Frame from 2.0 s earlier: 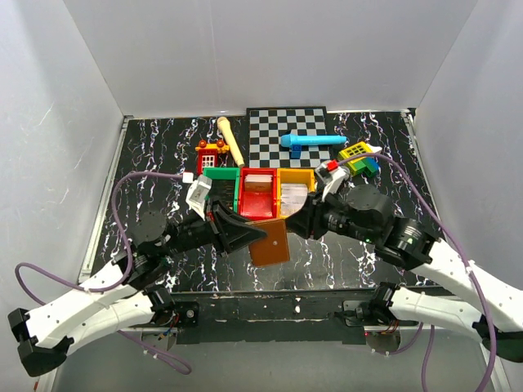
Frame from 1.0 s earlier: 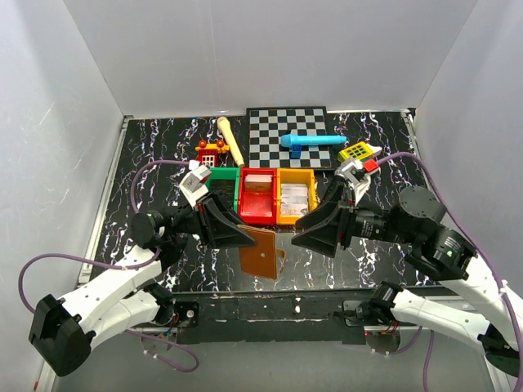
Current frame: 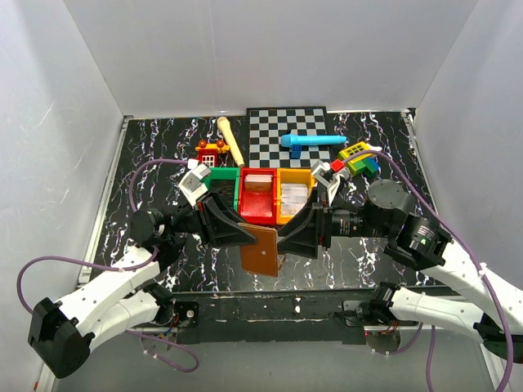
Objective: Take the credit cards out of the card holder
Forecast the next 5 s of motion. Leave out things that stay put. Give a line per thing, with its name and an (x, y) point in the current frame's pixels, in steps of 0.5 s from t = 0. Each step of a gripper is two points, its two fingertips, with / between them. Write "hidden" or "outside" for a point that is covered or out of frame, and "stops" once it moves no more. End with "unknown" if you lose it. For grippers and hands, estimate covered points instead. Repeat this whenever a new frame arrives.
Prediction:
brown leather card holder: (259, 249) (258, 249) (256, 249) (257, 247) (265, 240) (266, 239) (271, 236) (275, 233) (279, 232) stops
robot's left gripper: (259, 234)/(257, 237) (259, 234)/(257, 237) (260, 231)/(257, 236) (258, 213)/(257, 225) (256, 219)/(259, 225) (255, 221)/(259, 227) (258, 227)/(263, 232) (258, 228)/(264, 232) (268, 234)/(275, 240) (265, 230)/(274, 235) (271, 230)/(281, 235)
robot's right gripper: (274, 246)/(277, 233) (267, 249)/(268, 241) (266, 248)/(266, 248) (268, 242)/(268, 242) (275, 235)/(275, 235) (273, 236)/(273, 236) (275, 234)/(275, 234) (281, 233)/(281, 233) stops

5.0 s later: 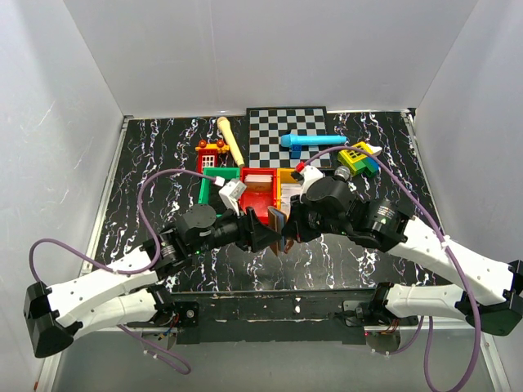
robot's left gripper: (271, 230)/(281, 235) (259, 226)/(268, 229) (259, 221)/(274, 226) (262, 218)/(279, 225) (265, 221)/(280, 227) (261, 220)/(270, 223) (250, 221)/(267, 226) (255, 221)/(274, 228) (257, 217)/(280, 225) (258, 216)/(278, 223) (262, 218)/(266, 219)

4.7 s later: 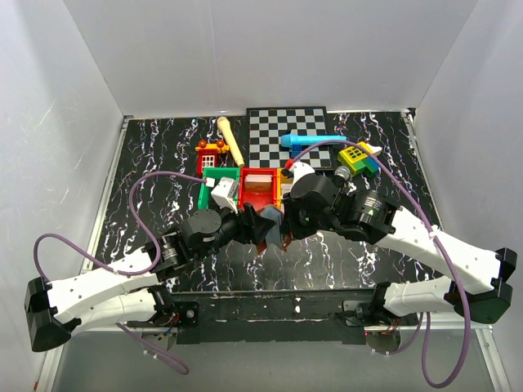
brown leather card holder: (271, 228) (268, 228) (265, 229) (264, 229) (262, 232) (260, 232) (259, 233) (259, 232) (259, 232) (263, 234) (269, 234)
tan credit card: hidden hidden (275, 231) (276, 232) (275, 235) (271, 235) (270, 235) (270, 234) (270, 234) hidden (260, 238)
robot's left gripper: (258, 216)/(273, 220) (261, 218)/(263, 218) (257, 218)/(258, 219) (259, 220)/(260, 221) (257, 222)/(259, 223) (255, 222)/(257, 224) (253, 222)/(254, 223) (253, 222)/(254, 223) (256, 223)/(258, 224) (259, 225)/(260, 226) (263, 225)/(264, 226)
robot's right gripper: (282, 229)/(282, 229) (282, 230)/(282, 230) (276, 231)/(286, 227) (272, 232)/(282, 228) (273, 237)/(277, 233) (273, 237)/(278, 232) (274, 237)/(277, 233) stops

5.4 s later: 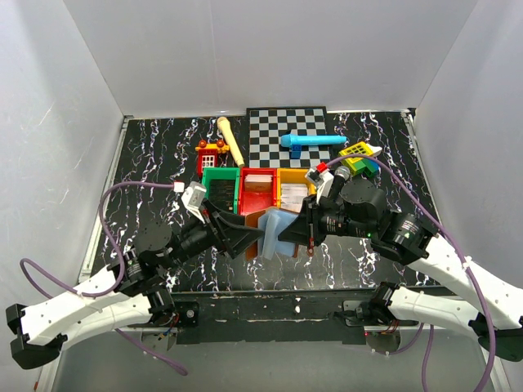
brown leather card holder: (273, 234) (275, 233) (270, 235) (267, 250) (266, 264) (269, 263) (270, 261) (270, 259) (271, 259) (270, 259) (267, 260)
tan credit card: hidden (268, 234) (257, 235) (255, 249) (256, 264) (259, 263) (259, 260) (258, 258) (259, 259) (259, 260) (254, 260)
robot's left gripper: (254, 219)/(264, 230) (253, 216)/(268, 230) (261, 221)/(262, 222) (255, 232)/(257, 233) (258, 254)/(260, 254) (258, 254)/(259, 254) (256, 249)/(257, 249) (243, 252)/(257, 251) (235, 237)/(245, 236) (267, 245)/(271, 246) (253, 259)/(256, 259)
robot's right gripper: (279, 235)/(280, 235) (284, 235)/(284, 235) (285, 237)/(288, 236) (300, 236)/(306, 231) (277, 258)/(278, 258) (275, 256)/(276, 256) (277, 256)/(278, 256) (278, 258)/(279, 258) (281, 258)/(282, 258) stops

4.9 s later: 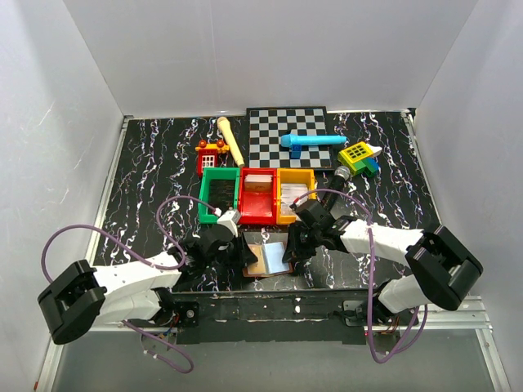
robot's left gripper: (254, 258)/(257, 258) (251, 259)/(254, 258) (247, 257)/(250, 256) (244, 260)/(246, 260) (244, 260)/(246, 260) (243, 260)/(245, 260) (243, 260)/(244, 260) (243, 260)/(244, 260) (245, 259)/(247, 258) (241, 261)/(242, 260) (239, 262)/(240, 261)
robot's right gripper: (283, 260)/(284, 260) (271, 248)/(276, 247) (252, 250)/(259, 249) (258, 254)/(265, 254) (259, 256)/(265, 256) (258, 258)/(264, 258) (256, 259)/(261, 259) (255, 257)/(259, 257) stops

